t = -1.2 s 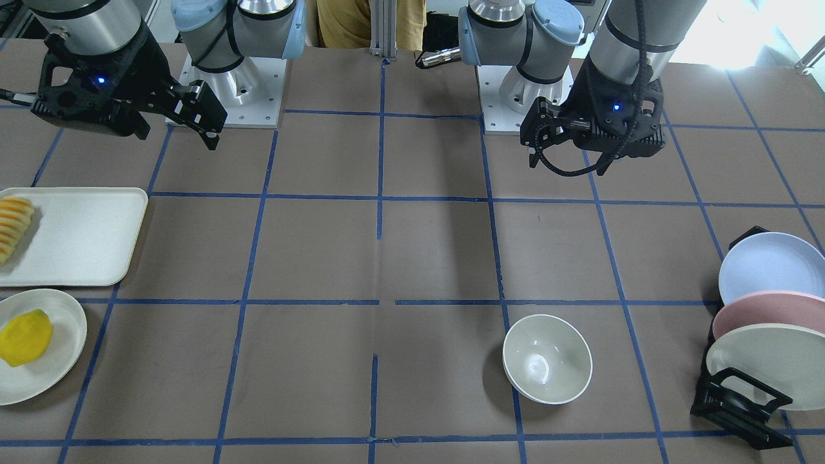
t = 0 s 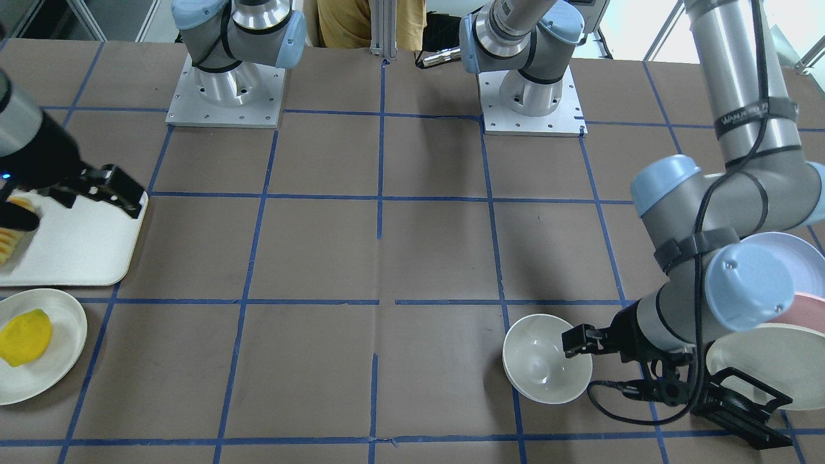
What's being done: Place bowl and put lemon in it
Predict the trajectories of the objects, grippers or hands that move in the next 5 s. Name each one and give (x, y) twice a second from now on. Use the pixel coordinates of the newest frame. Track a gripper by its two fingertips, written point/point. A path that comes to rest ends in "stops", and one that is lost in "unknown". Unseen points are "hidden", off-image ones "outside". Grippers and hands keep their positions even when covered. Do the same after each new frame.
white bowl: (547, 358) (547, 358) (547, 358) (513, 355) (472, 342) (432, 324) (393, 306) (380, 300) stops
yellow lemon: (25, 338) (25, 338) (25, 338) (25, 338) (43, 323) (70, 301) (97, 280) (178, 278) (283, 285) (367, 291) (373, 298)
robot's left gripper: (619, 355)/(568, 351) (603, 375)/(559, 371) (583, 371)/(570, 370) (532, 356)/(532, 356) (427, 316)/(427, 316) (419, 306)/(419, 306) (434, 306)/(414, 306) (515, 267)/(462, 262) (590, 195)/(529, 186) (591, 186)/(529, 176) (593, 182)/(530, 176)
robot's right gripper: (138, 211)/(76, 201) (46, 288)/outside (44, 330)/outside (51, 334)/outside (48, 334)/(7, 332) (42, 310)/(6, 308) (98, 272)/(60, 270) (231, 255)/(192, 251) (337, 268)/(301, 265) (388, 285)/(355, 283) (396, 296)/(365, 295)

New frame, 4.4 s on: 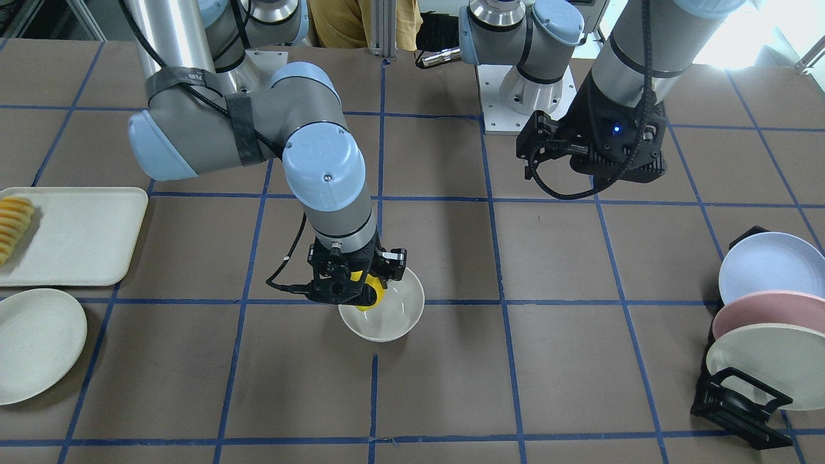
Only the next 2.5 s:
yellow lemon: (366, 290) (372, 296) (377, 303) stops
robot's right gripper: (381, 283)/(347, 280) (396, 295)/(365, 293) (396, 300)/(365, 298) (399, 294)/(354, 292) (382, 279)/(329, 277) (300, 227)/(243, 217)

